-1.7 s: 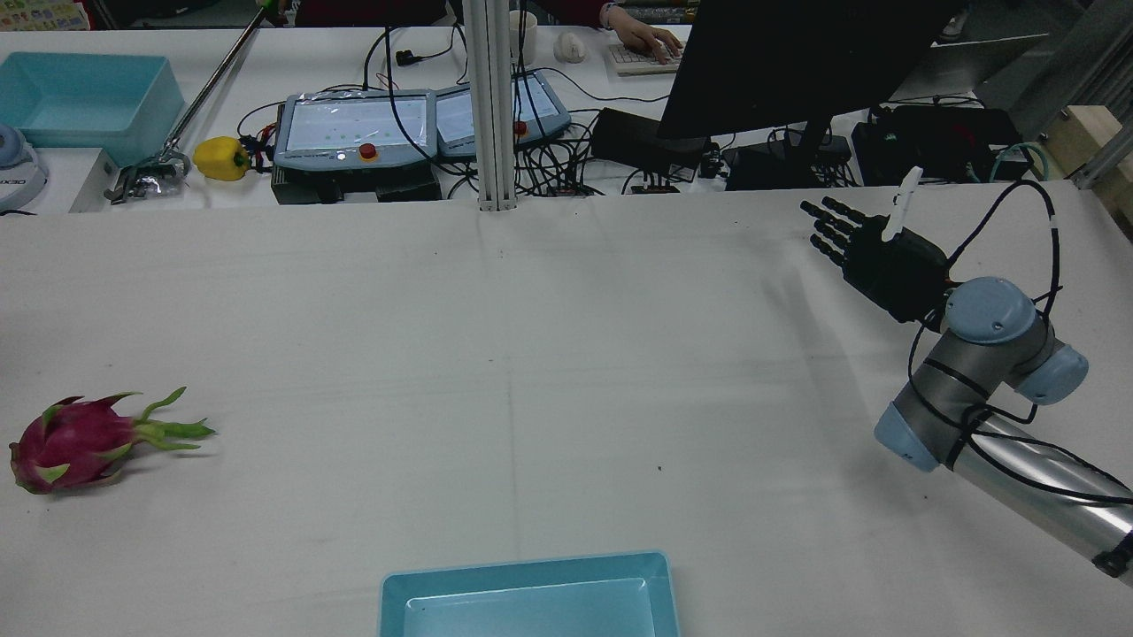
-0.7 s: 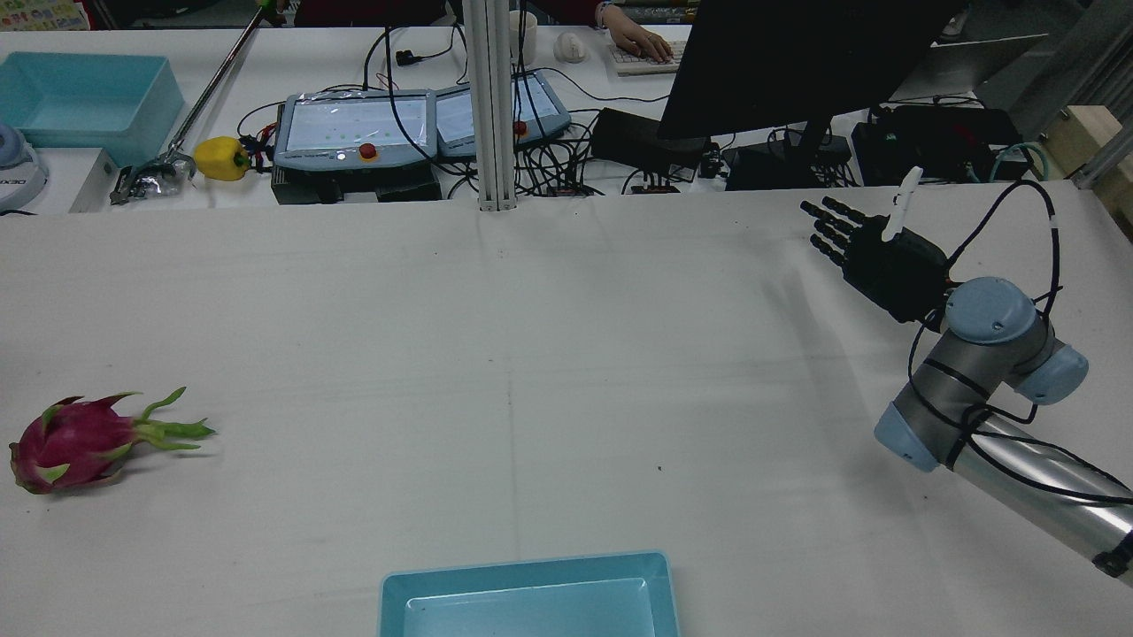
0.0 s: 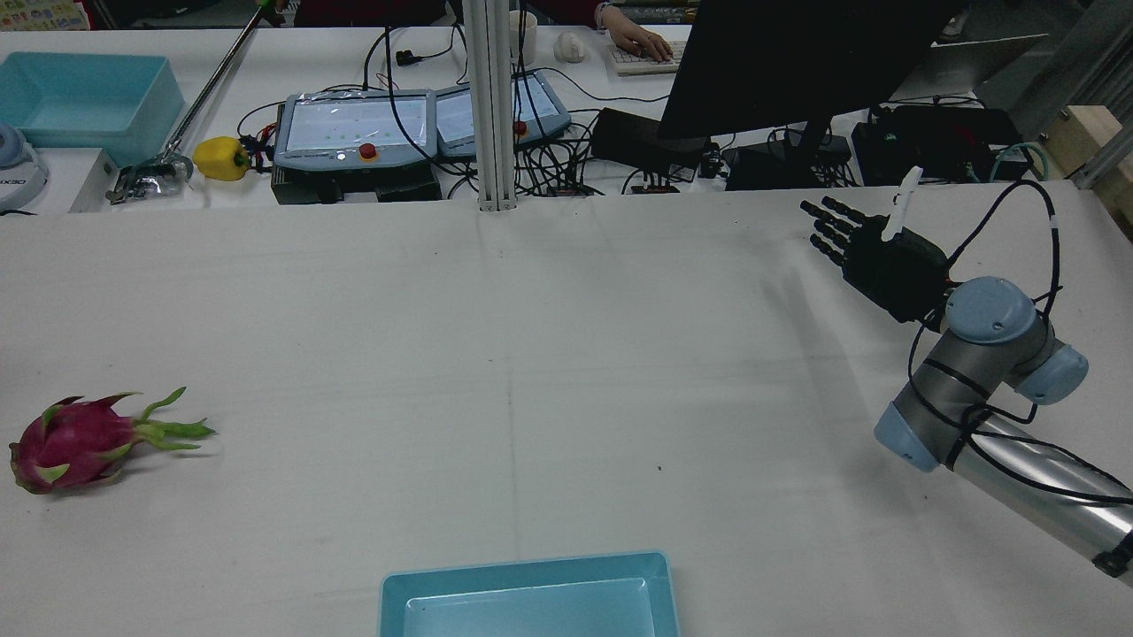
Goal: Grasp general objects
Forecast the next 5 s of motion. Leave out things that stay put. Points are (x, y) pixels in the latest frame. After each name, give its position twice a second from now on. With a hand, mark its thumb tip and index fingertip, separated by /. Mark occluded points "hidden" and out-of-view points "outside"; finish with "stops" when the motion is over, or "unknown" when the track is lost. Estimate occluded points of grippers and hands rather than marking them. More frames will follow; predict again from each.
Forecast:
human hand on the right: (634, 50)/(660, 60) (631, 50)/(654, 58) (628, 50)/(650, 57) (625, 51)/(651, 58) (621, 55)/(650, 62) outside outside (397, 32)/(416, 57) stops

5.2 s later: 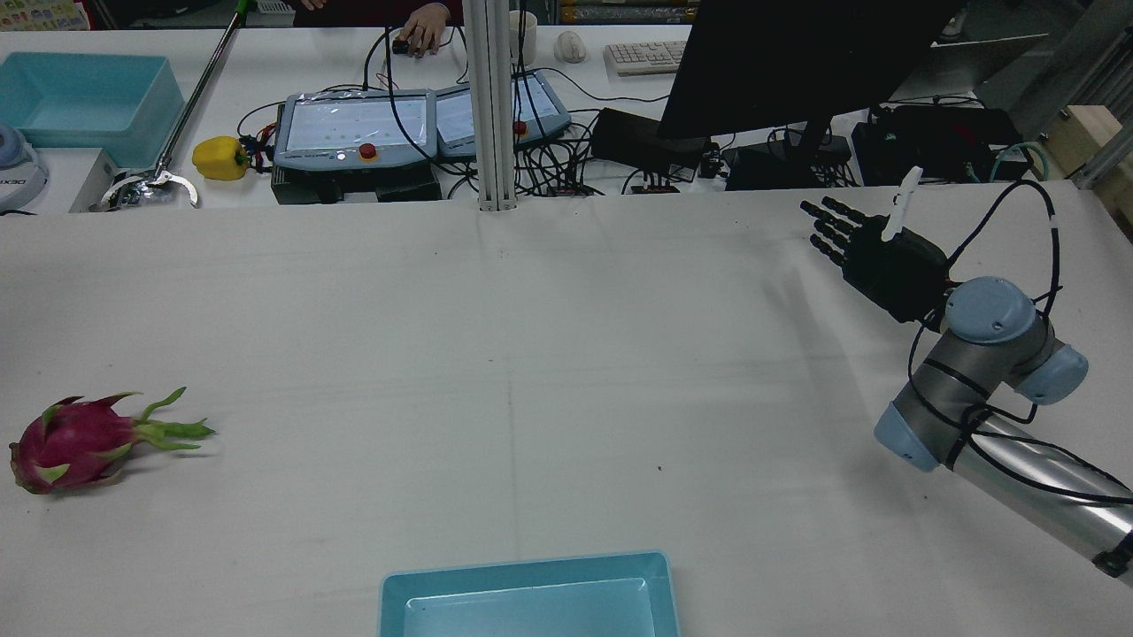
left robot hand: outside outside outside outside (0, 409)/(17, 327) (0, 425)/(31, 342) (0, 425)/(44, 319) (0, 437)/(47, 338) (0, 445)/(57, 348) (0, 451)/(73, 353) (7, 455)/(87, 357)
human hand on the left: (326, 2)/(319, 9) (389, 31)/(381, 45) stops

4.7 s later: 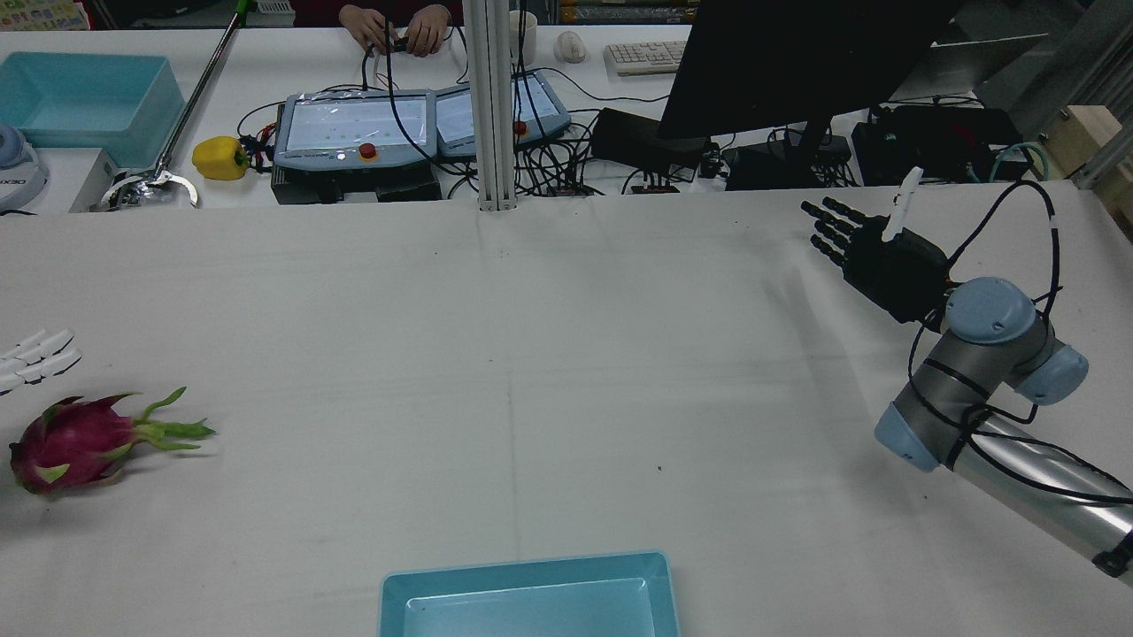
pink dragon fruit: (92, 441) (92, 441) (92, 441) (92, 441) (92, 441) (92, 441) (91, 441) (89, 443) (88, 445) (74, 449) (50, 455)
left robot hand: (0, 453)/(80, 356) (14, 456)/(93, 357) (28, 459)/(106, 359) (41, 462)/(119, 361) (47, 466)/(124, 366) (52, 470)/(127, 371) (53, 475)/(130, 380) (49, 481)/(131, 395) (44, 487)/(132, 409) (36, 497)/(111, 424) (25, 509)/(72, 437)

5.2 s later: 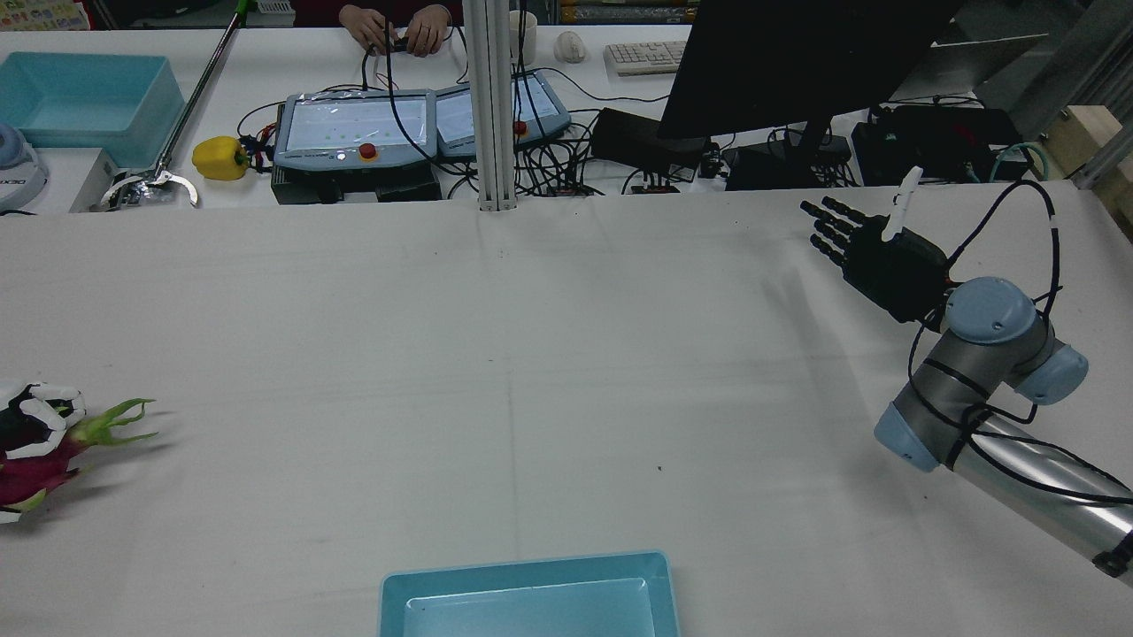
pink dragon fruit: (39, 458) (39, 429) (39, 410) (17, 434) (18, 503) (107, 549) (226, 532) (327, 569) (402, 614) (445, 632) (483, 631)
left robot hand: (19, 515)/(53, 444) (21, 489)/(39, 413) (21, 472)/(32, 384) (7, 499)/(11, 404) (0, 574)/(9, 464) (55, 621)/(93, 508) (173, 600)/(216, 489) (260, 623)/(318, 533) (328, 635)/(391, 585) (372, 635)/(430, 613) (401, 635)/(471, 616)
human hand on the right: (405, 34)/(409, 50) (405, 34)/(409, 50) (405, 34)/(409, 50) (405, 34)/(409, 50) (405, 34)/(409, 50) (419, 12)/(415, 28) (408, 16)/(406, 29) (402, 20)/(401, 32) (400, 16)/(398, 27) stops

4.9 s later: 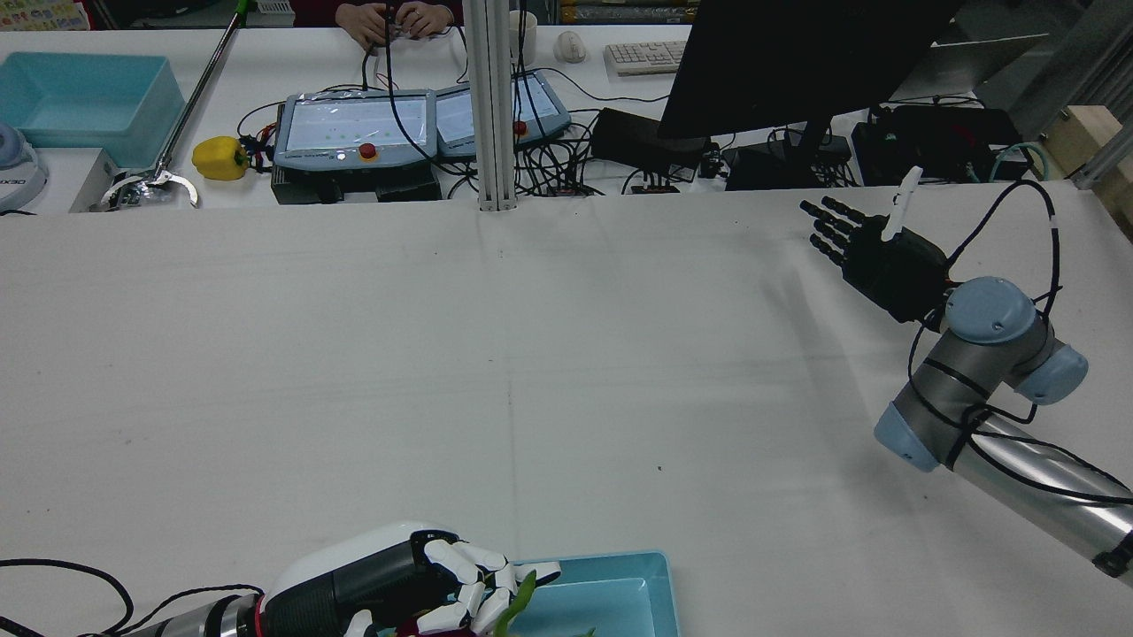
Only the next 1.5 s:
pink dragon fruit: (471, 633) (551, 621) (560, 629) (563, 633)
left robot hand: (400, 635)/(453, 623) (402, 626)/(547, 565) (338, 544)/(430, 471) (122, 372)/(193, 297)
human hand on the right: (400, 12)/(397, 23) (400, 12)/(397, 23) (404, 11)/(403, 21) (430, 2)/(441, 7)

